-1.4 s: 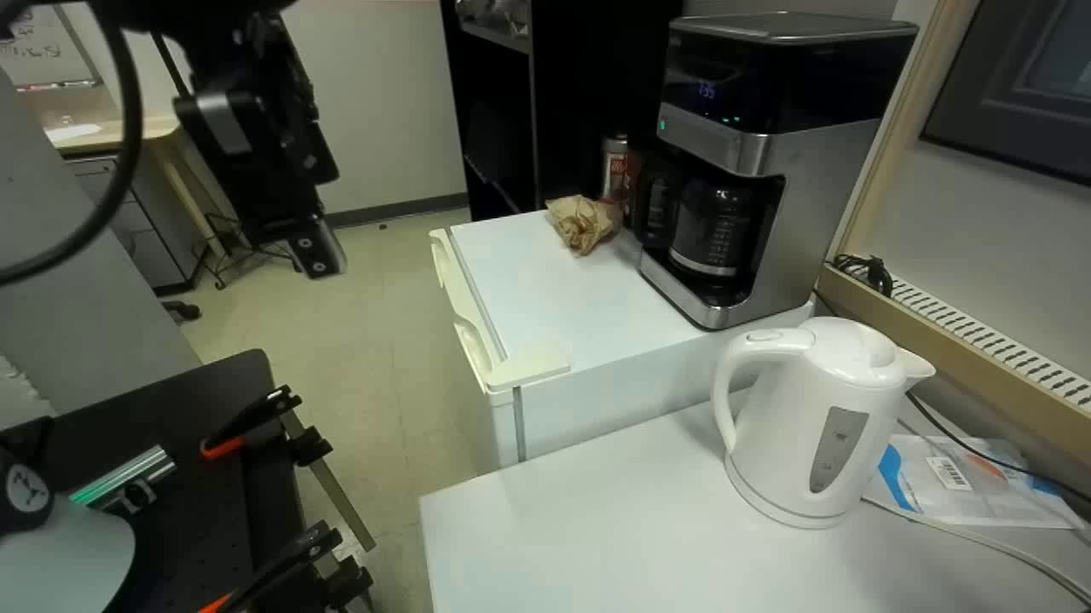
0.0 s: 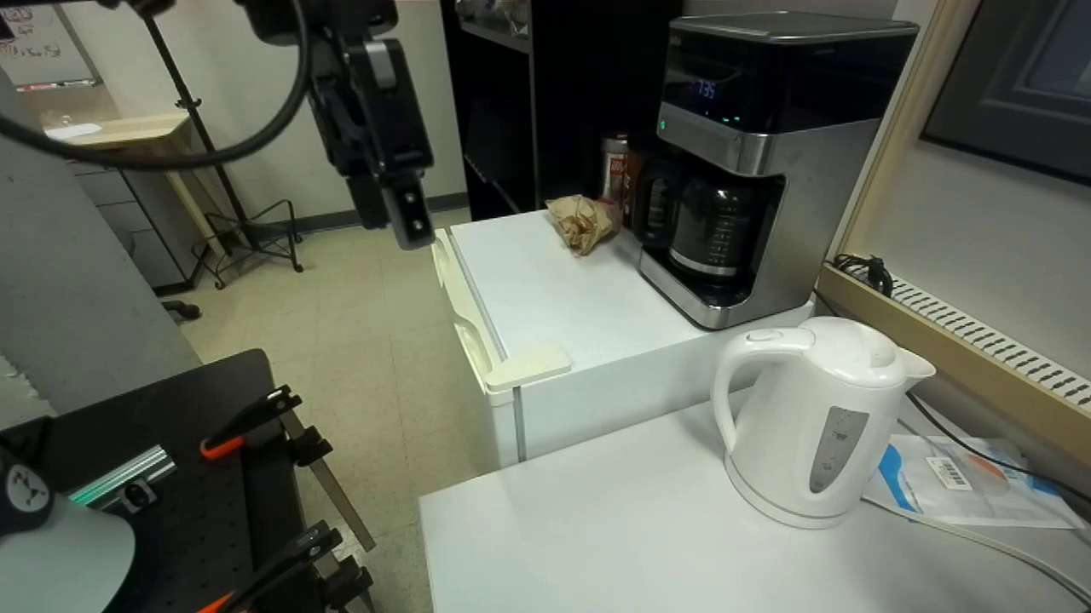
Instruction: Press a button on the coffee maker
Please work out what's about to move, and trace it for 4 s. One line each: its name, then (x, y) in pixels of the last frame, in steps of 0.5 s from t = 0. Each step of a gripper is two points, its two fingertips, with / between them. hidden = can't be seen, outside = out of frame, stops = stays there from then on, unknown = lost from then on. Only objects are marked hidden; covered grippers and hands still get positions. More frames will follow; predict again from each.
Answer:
gripper: (417, 247)/(380, 228) (540, 191)/(512, 203) (608, 156)/(607, 157) (664, 130)/(663, 131) (670, 124)/(669, 125) (686, 123)/(685, 124) (707, 133)/(706, 134) (720, 131)/(719, 132) (720, 134)/(719, 135)

